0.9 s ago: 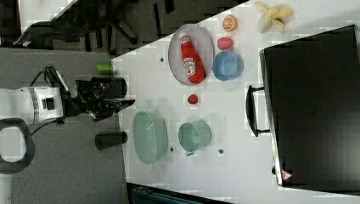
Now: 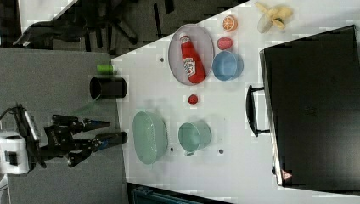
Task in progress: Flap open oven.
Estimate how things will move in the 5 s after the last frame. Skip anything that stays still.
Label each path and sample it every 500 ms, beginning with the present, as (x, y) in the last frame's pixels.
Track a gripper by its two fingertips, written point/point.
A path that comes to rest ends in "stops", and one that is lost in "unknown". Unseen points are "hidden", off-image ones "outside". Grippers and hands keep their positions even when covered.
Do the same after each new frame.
oven door with black handle: (263, 109) (263, 109) (263, 109) (263, 109) (263, 109) (263, 109) (262, 110) (261, 110) (260, 110) (256, 109) (254, 108)
black robot gripper: (110, 123)/(109, 143) (130, 127)/(131, 139) (153, 130)/(156, 135) (199, 120)/(203, 124) (235, 116)/(239, 120) (263, 117)/(265, 119) (262, 115)/(264, 118) (262, 113)/(263, 116) (261, 111)/(262, 114) (248, 108)/(249, 111) (242, 110)/(243, 112)

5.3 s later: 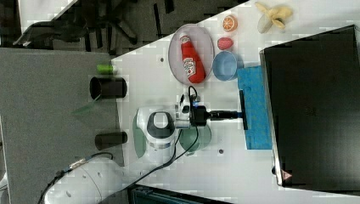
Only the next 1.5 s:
black robot gripper: (245, 114)/(246, 116) (218, 109)/(220, 112) (192, 105)/(194, 109) (177, 102)/(179, 107)

